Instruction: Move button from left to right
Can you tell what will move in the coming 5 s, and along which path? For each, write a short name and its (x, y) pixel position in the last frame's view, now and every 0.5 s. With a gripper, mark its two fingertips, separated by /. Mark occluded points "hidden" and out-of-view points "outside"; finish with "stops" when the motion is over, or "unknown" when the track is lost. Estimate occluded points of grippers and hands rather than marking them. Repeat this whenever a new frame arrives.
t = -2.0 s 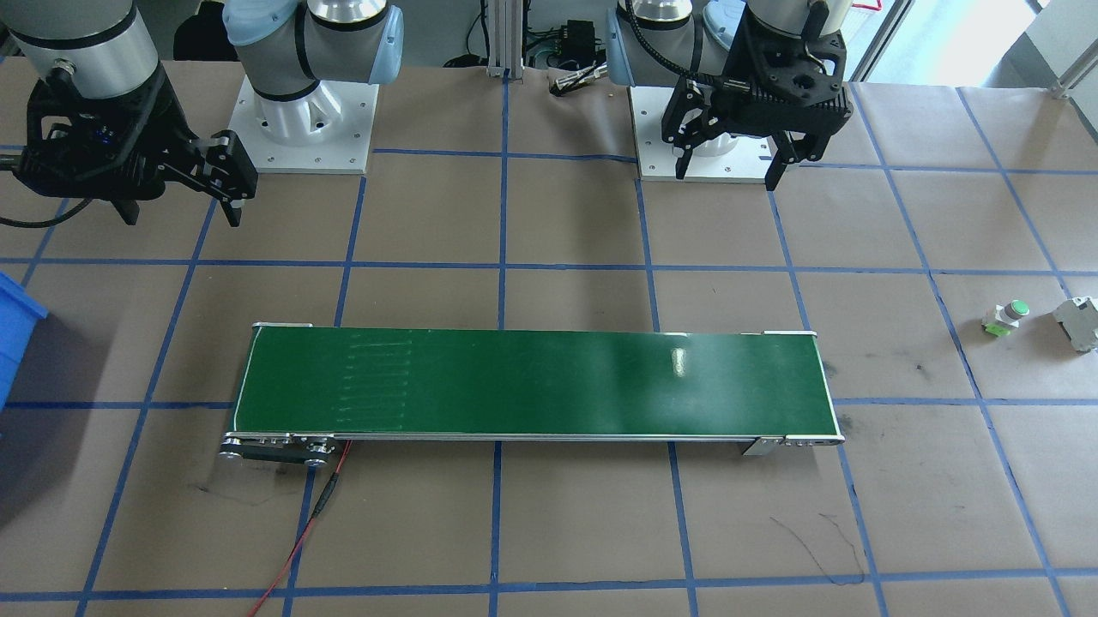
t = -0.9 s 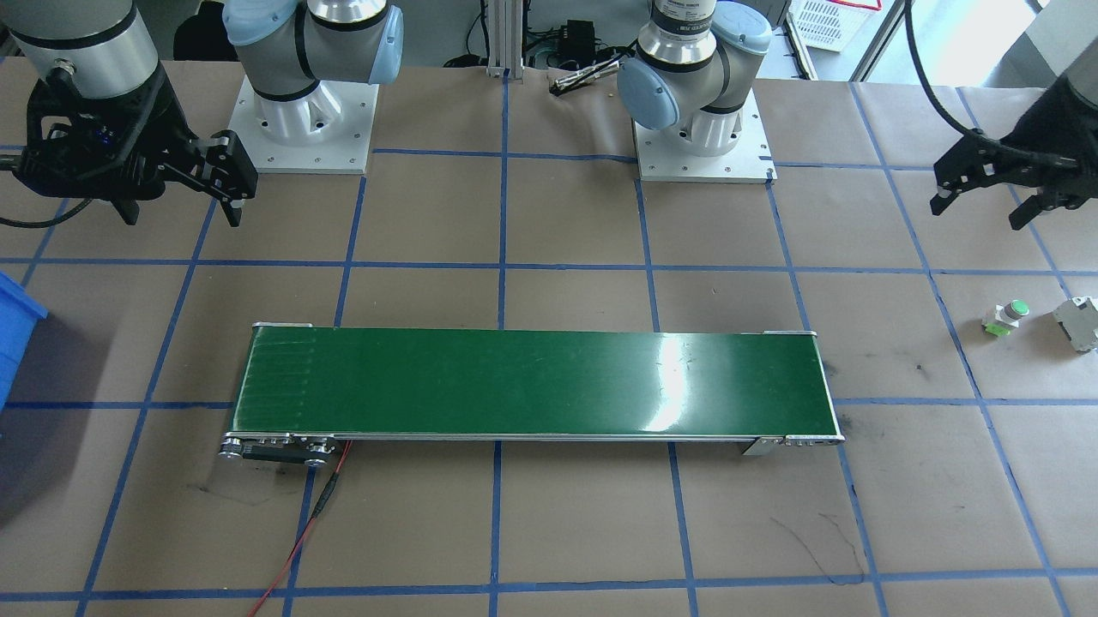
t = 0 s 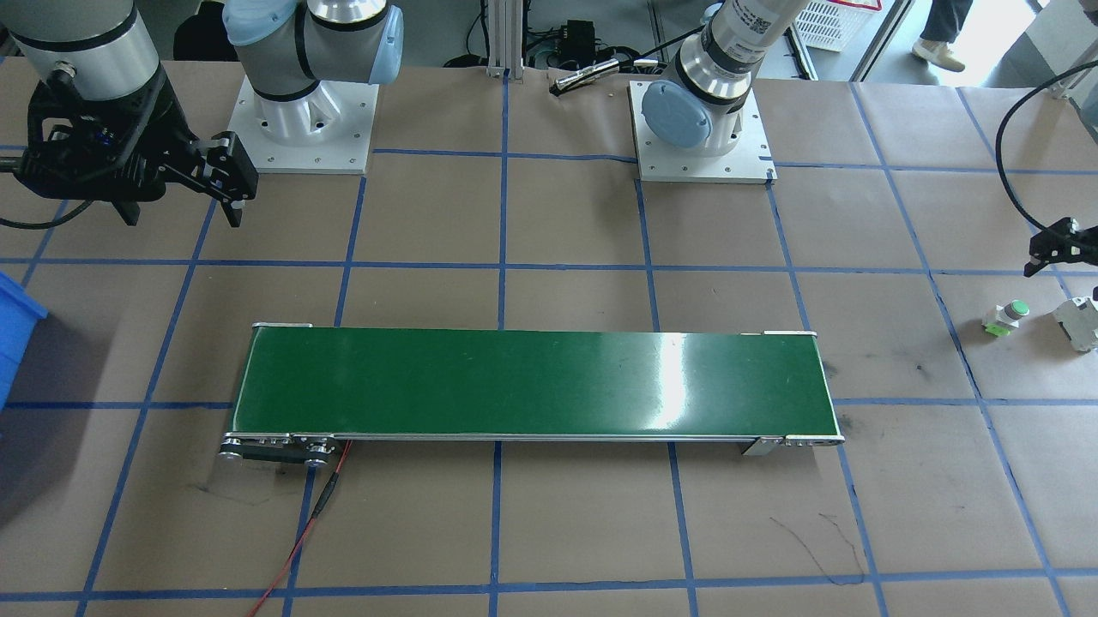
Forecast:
green push button: (1005, 319) (1005, 319) (1005, 319) (1007, 318) (1010, 317) (1015, 285) (961, 302) (894, 335) (858, 353) (823, 370) (797, 375)
robot's left gripper: (1096, 290)/(1033, 269) (1066, 324)/(1010, 301) (1050, 333)/(997, 310) (1018, 324)/(1004, 318) (1009, 318)/(1009, 318) (1013, 286)/(1013, 286) (987, 286)/(987, 286) (889, 332)/(889, 332) (840, 364)/(840, 364) (827, 375)/(816, 374) (853, 379)/(792, 372)

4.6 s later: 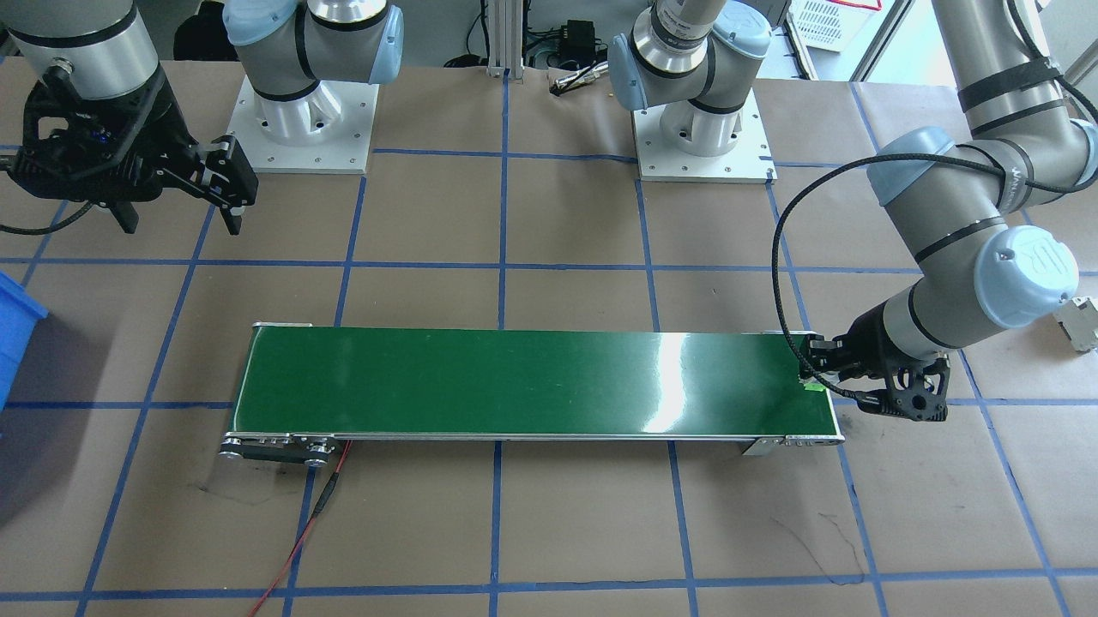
green push button: (817, 374) (792, 375) (768, 376) (734, 377) (690, 376) (649, 375) (607, 374) (565, 374) (521, 374) hidden hidden
robot's left gripper: (827, 376)/(813, 375) (854, 379)/(792, 372) (837, 361)/(770, 355) (816, 280)/(741, 279) (821, 235)/(744, 237) (824, 234)/(746, 236) (828, 220)/(750, 223) stops
robot's right gripper: (235, 231)/(138, 229) (231, 233)/(133, 230) (231, 233)/(133, 230) (229, 233)/(131, 230) (242, 251)/(148, 250) (297, 280)/(213, 286) (373, 324)/(297, 330) (410, 341)/(338, 346) (471, 345)/(400, 347) (499, 349)/(429, 353) (470, 377)/(403, 379)

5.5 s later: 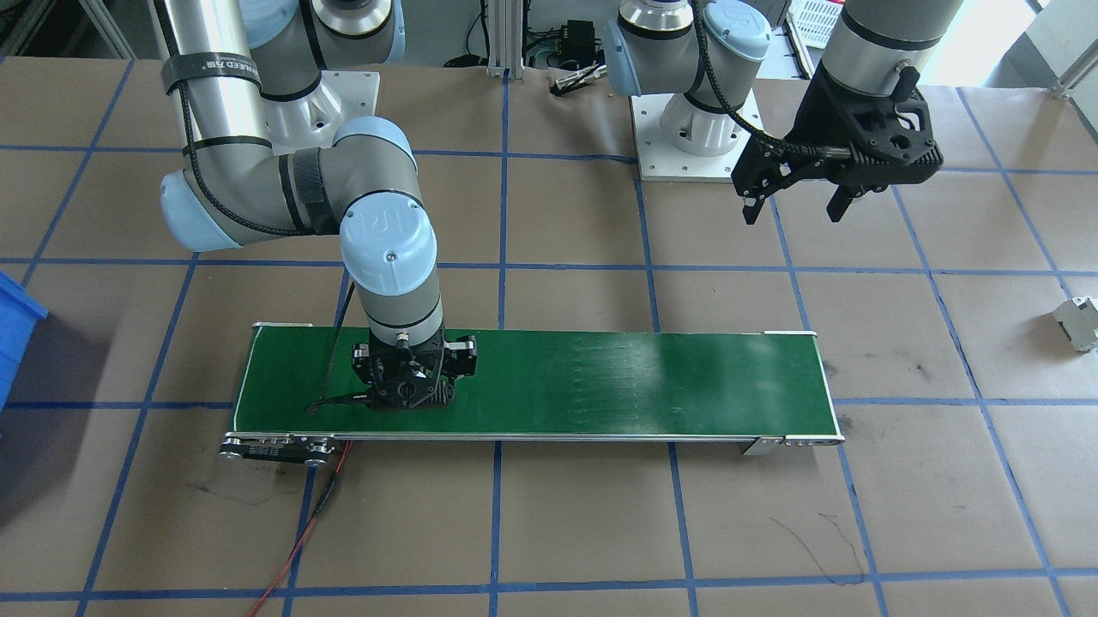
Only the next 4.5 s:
robot's right gripper: (428, 388)/(424, 388) (361, 384)/(358, 384) (173, 399)/(171, 399) outside outside outside outside outside outside (170, 192)/(71, 215)

